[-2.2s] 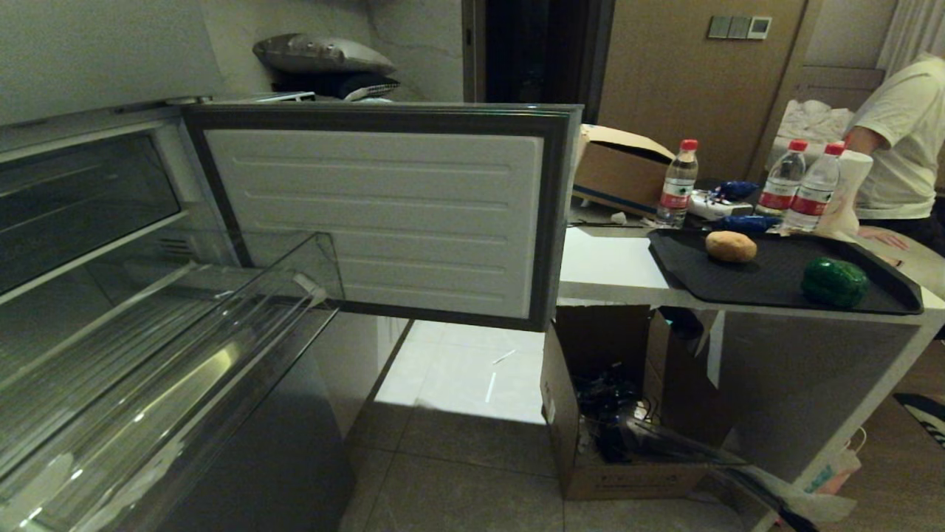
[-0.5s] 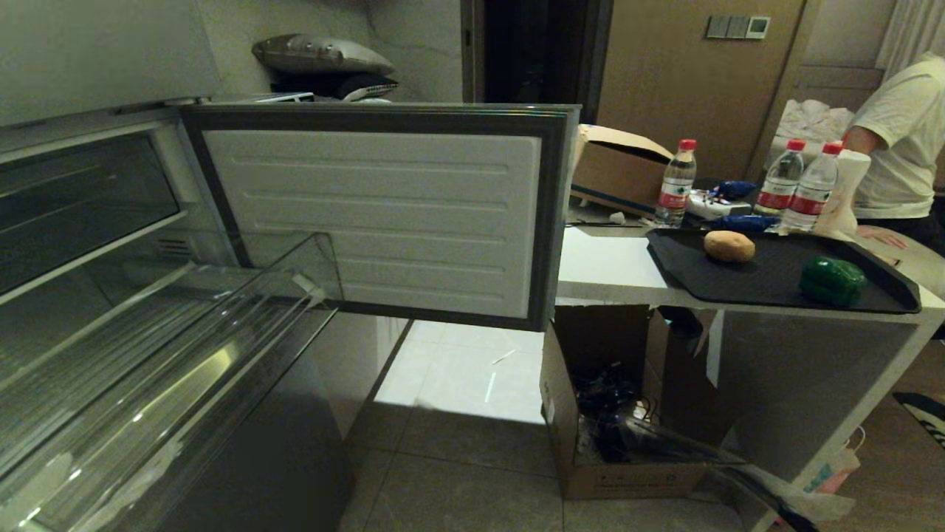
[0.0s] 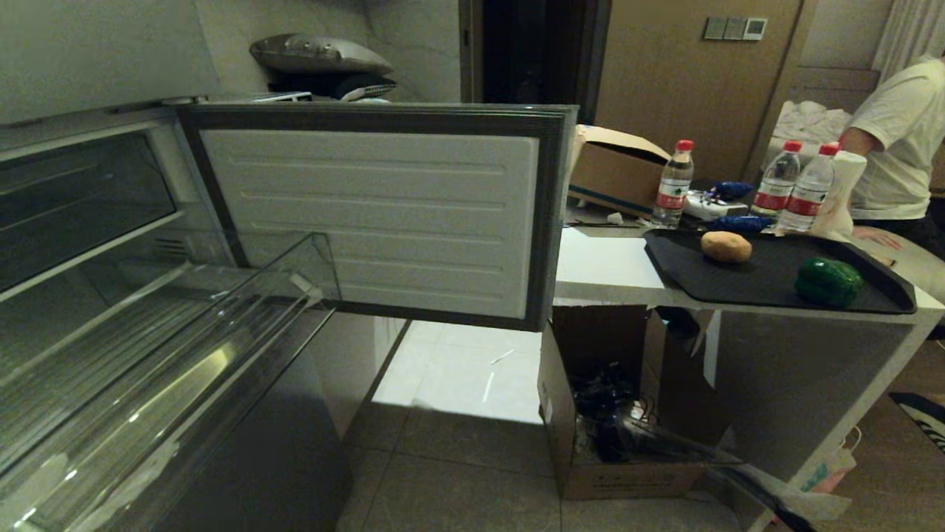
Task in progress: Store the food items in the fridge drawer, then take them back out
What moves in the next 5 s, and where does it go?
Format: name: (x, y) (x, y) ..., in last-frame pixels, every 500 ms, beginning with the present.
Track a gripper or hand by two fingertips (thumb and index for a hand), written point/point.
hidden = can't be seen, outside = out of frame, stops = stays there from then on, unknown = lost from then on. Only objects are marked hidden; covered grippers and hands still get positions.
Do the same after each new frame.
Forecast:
green bell pepper: (828, 281) (777, 282) (729, 282) (720, 286) (748, 315) (777, 344) (802, 369) stops
human hand: (889, 232)/(904, 244) (865, 232)/(880, 244) (840, 231)/(855, 244) (833, 233)/(849, 246) (852, 243)/(869, 258) (871, 253)/(888, 269) (887, 262)/(905, 279) stops

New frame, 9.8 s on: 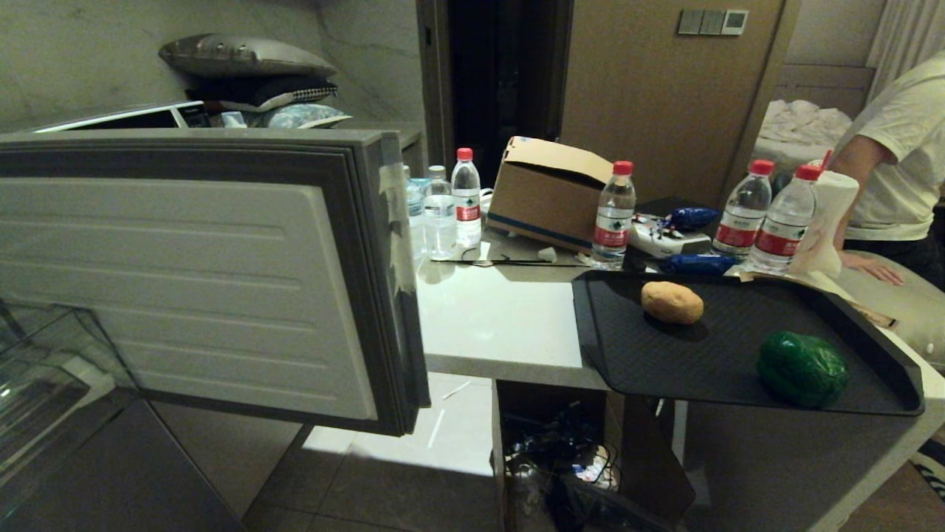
robot's right gripper: outside outside outside outside outside outside (922, 390)/(924, 390) (864, 350)/(866, 351) (814, 330)/(865, 342) (780, 331)/(852, 347) (764, 334)/(842, 352)

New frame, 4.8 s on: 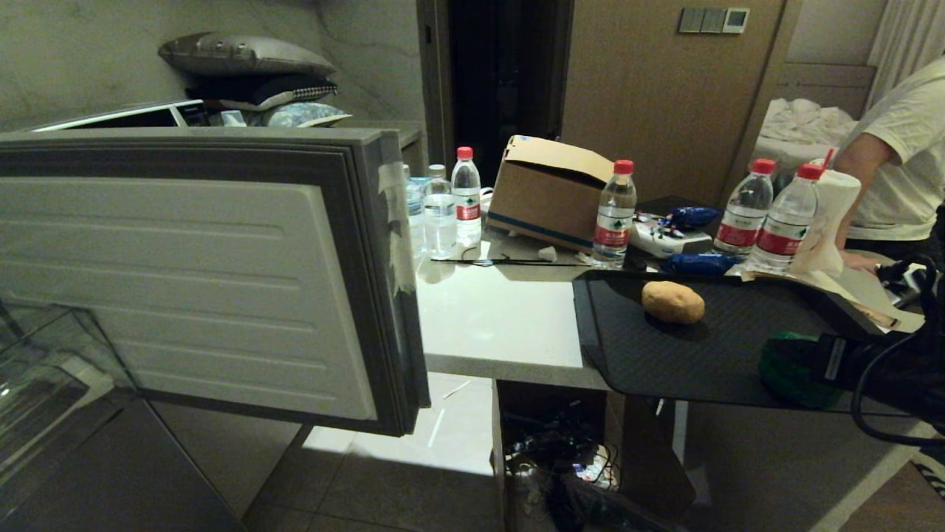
green bell pepper: (802, 369) (801, 369) (800, 369) (796, 369) (784, 366) (783, 366) (779, 366) (783, 365) (812, 376) (855, 430) (885, 489)
robot's right gripper: (769, 334)/(845, 351) (757, 333)/(835, 351) (746, 333)/(824, 351) (736, 334)/(812, 351) (725, 340)/(800, 355) (721, 339)/(797, 354) (722, 342)/(791, 356) (733, 344)/(784, 355) (772, 342)/(827, 352) (784, 390)/(832, 385) (833, 473)/(875, 457)

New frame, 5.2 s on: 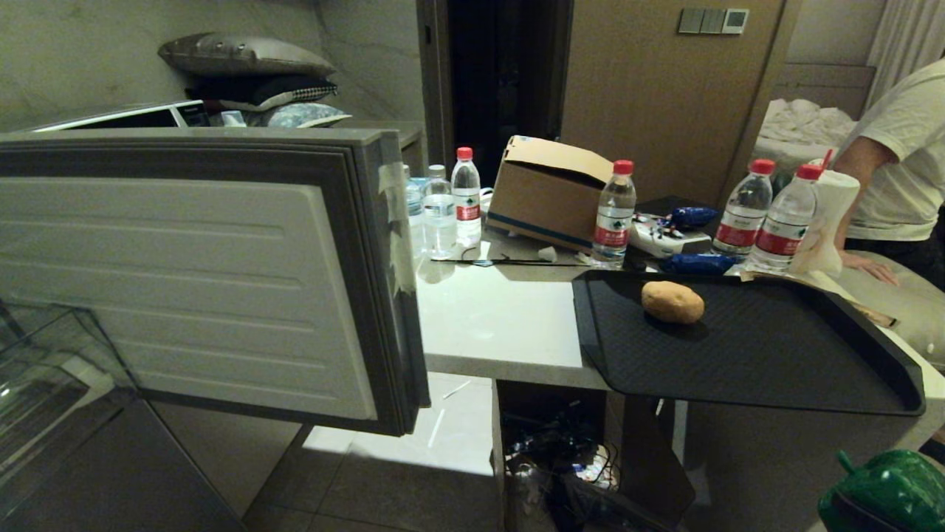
green bell pepper: (895, 510) (895, 524) (895, 523) (891, 526) (880, 531) (831, 454) (777, 376) (692, 296) (606, 216) (571, 192) (560, 199)
robot's right gripper: (838, 483)/(874, 461) (841, 508)/(878, 481) (845, 505)/(882, 475) (837, 517)/(870, 483) outside/(854, 498) (799, 512)/(825, 466) (705, 344)/(737, 322) (581, 266)/(625, 257) (554, 194)/(598, 191) (534, 180)/(577, 174) (529, 188)/(569, 182)

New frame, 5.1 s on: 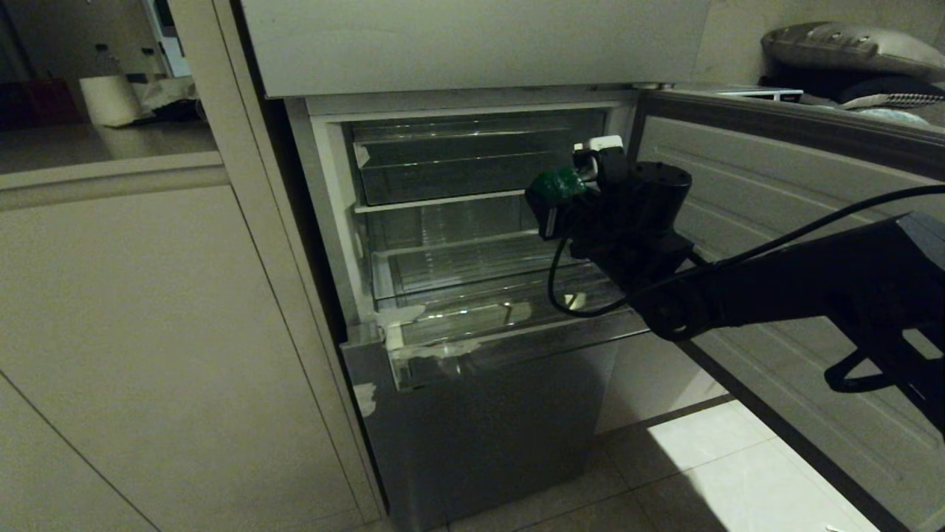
green bell pepper: (558, 199) (558, 199) (561, 236) (557, 260) (557, 269) (558, 270) (558, 270) (558, 270) (558, 270) (553, 270) (481, 270)
robot's right gripper: (529, 186)/(570, 181) (529, 183)/(570, 178) (525, 186)/(572, 178) (522, 182)/(579, 173) (574, 179)/(606, 174) (772, 342)/(773, 341) (915, 499)/(917, 498) outside outside outside outside

